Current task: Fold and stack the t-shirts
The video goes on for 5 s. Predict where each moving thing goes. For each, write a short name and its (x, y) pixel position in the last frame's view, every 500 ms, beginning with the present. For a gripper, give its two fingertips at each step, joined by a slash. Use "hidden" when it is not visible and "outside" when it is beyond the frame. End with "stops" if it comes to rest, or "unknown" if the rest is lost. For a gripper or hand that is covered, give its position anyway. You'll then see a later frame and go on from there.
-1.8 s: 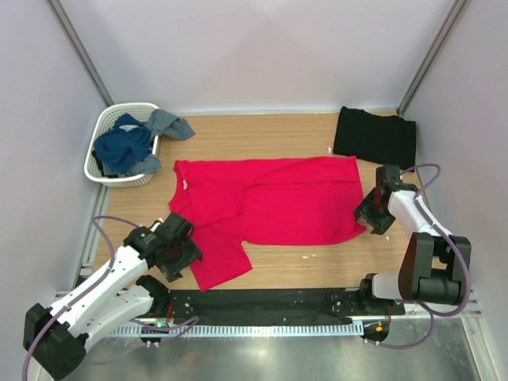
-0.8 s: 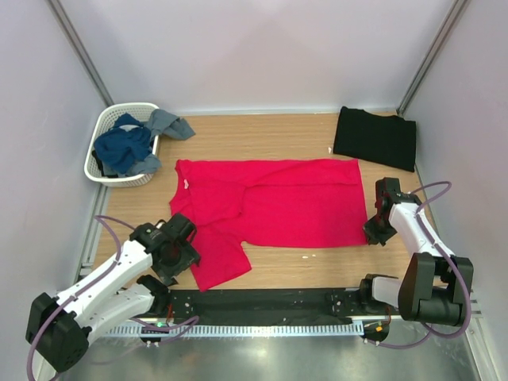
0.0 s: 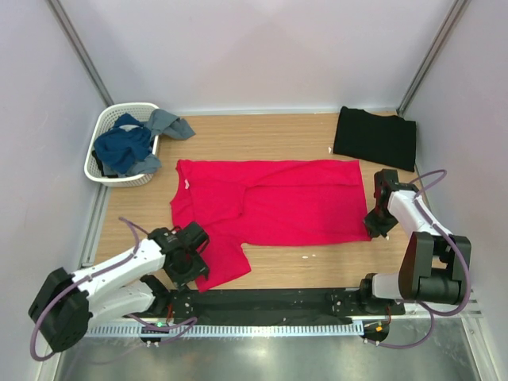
red t-shirt: (264, 210) (264, 210) (264, 210) (264, 209) (264, 207) (267, 199) (271, 193) (272, 191) (272, 189) stops
robot's left gripper: (191, 290)/(205, 279) (197, 288)/(208, 281) (196, 290)/(206, 282) (200, 288)/(202, 287) (202, 271)/(202, 271) (197, 225)/(197, 225) (190, 185)/(191, 185) (176, 177)/(176, 177) (184, 148)/(184, 148) (192, 149)/(192, 149) (190, 157)/(190, 157)
robot's right gripper: (372, 237)/(372, 237) (372, 237)/(372, 237) (372, 236)/(372, 236) (372, 236)/(372, 236) (372, 235)/(372, 235) (376, 208)/(376, 208) (374, 210)/(374, 210) (374, 226)/(374, 226) (375, 234)/(375, 234) (375, 202)/(375, 202) (370, 188)/(370, 188)

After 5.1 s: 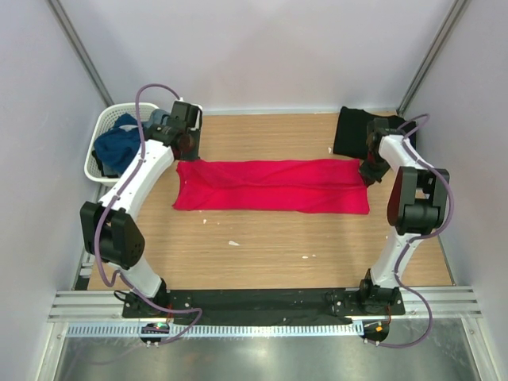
robot's left gripper: (190, 157)/(190, 157) (187, 160)/(187, 160) (185, 166)/(185, 166) (186, 167)/(186, 167) (195, 162)/(196, 162) (200, 163)/(200, 163) (197, 165)/(197, 165) (195, 168)/(196, 168) stops
robot's right gripper: (368, 186)/(368, 186) (364, 183)/(364, 183) (362, 182)/(362, 182) (361, 181)/(361, 181) (355, 160)/(371, 169) (302, 152)/(316, 157) (235, 172)/(245, 173) (214, 191)/(222, 190) (217, 190)/(224, 189) (214, 187)/(222, 186) (217, 189)/(219, 189)

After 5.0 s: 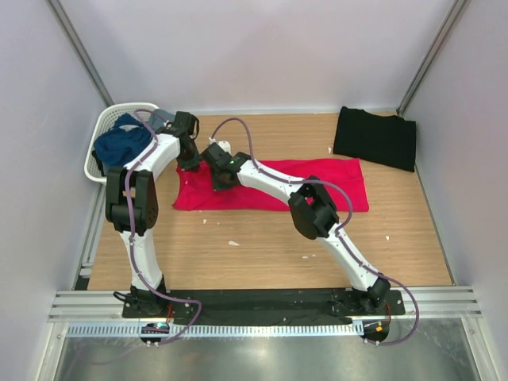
robot's left gripper: (195, 171)/(196, 170) (195, 171)/(195, 171) (198, 169)/(198, 169) (199, 177)/(199, 177) (199, 185)/(199, 185) (199, 186)/(199, 186) (186, 176)/(207, 168) (215, 176)/(233, 157) (216, 188)/(229, 167) (214, 194)/(227, 174) (209, 180)/(229, 168)
robot's right gripper: (217, 189)/(218, 189) (225, 182)/(225, 182) (241, 161)/(241, 161) (243, 171)/(243, 171) (246, 180)/(246, 180) (245, 183)/(246, 183) (242, 164)/(259, 165) (298, 161)/(323, 160) (304, 176)/(321, 160) (304, 189)/(315, 170) (295, 198)/(307, 177)

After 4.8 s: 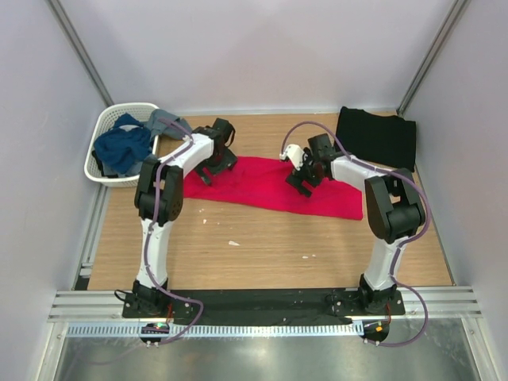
red t-shirt: (269, 185) (270, 206) (266, 208) (262, 206) stops
robot's left gripper: (211, 184)/(229, 170) (214, 167)/(234, 157) (241, 151)/(260, 141) (254, 148)/(272, 138) (255, 148)/(273, 137) (245, 131)/(266, 121) (217, 161)/(239, 150) (210, 249)/(232, 238) (217, 271)/(235, 261) (219, 280)/(234, 272) (225, 282)/(236, 276)
robot's right gripper: (300, 193)/(311, 173) (278, 221)/(292, 202) (260, 230)/(280, 218) (251, 231)/(274, 226) (255, 232)/(278, 226) (261, 166)/(287, 165) (297, 186)/(324, 190) (302, 251)/(321, 258) (290, 272)/(303, 278) (289, 280)/(294, 282) (288, 283)/(293, 284)

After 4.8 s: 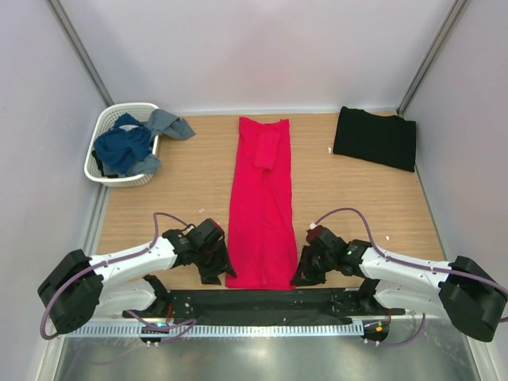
red t-shirt: (262, 206) (262, 206) (262, 207) (262, 208) (261, 193) (261, 180) (261, 176) (260, 174) stops
robot's left gripper: (221, 282)/(235, 275) (227, 282)/(234, 279) (231, 282)/(232, 282) (226, 283)/(227, 283) (228, 238)/(228, 238) (232, 198)/(232, 198) (233, 185)/(233, 185) (234, 182)/(234, 182) (234, 181)/(235, 181) (235, 171)/(235, 171) (231, 170)/(244, 165)
robot's right gripper: (292, 284)/(292, 284) (292, 282)/(301, 285) (297, 282)/(299, 283) (294, 286)/(294, 286) (283, 235)/(283, 235) (292, 197)/(292, 197) (286, 183)/(286, 183) (287, 177)/(287, 177) (288, 177)/(288, 177) (289, 168)/(289, 168) (281, 168)/(298, 173)

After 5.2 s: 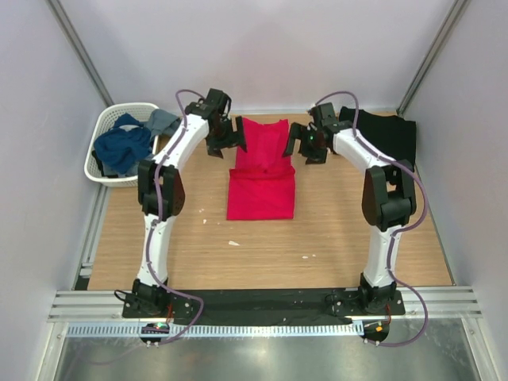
red t-shirt: (261, 170) (261, 170) (261, 170) (261, 170) (261, 170) (261, 170) (261, 170) (261, 170) (261, 170) (262, 172) (263, 180)
robot's left gripper: (225, 157)/(246, 151) (204, 199)/(228, 189) (188, 206)/(214, 195) (181, 207)/(208, 196) (195, 201)/(220, 191) (210, 191)/(231, 178) (209, 204)/(226, 191) (217, 209)/(229, 199) (222, 213)/(234, 205) (226, 213)/(232, 210) (233, 215)/(233, 214)
robot's right gripper: (283, 156)/(305, 162) (241, 190)/(262, 184) (254, 190)/(278, 187) (251, 157)/(275, 155) (267, 132)/(291, 131) (281, 153)/(307, 153) (288, 183)/(313, 187) (291, 205)/(308, 209) (282, 202)/(296, 206) (282, 204)/(294, 208) (289, 213)/(291, 213)

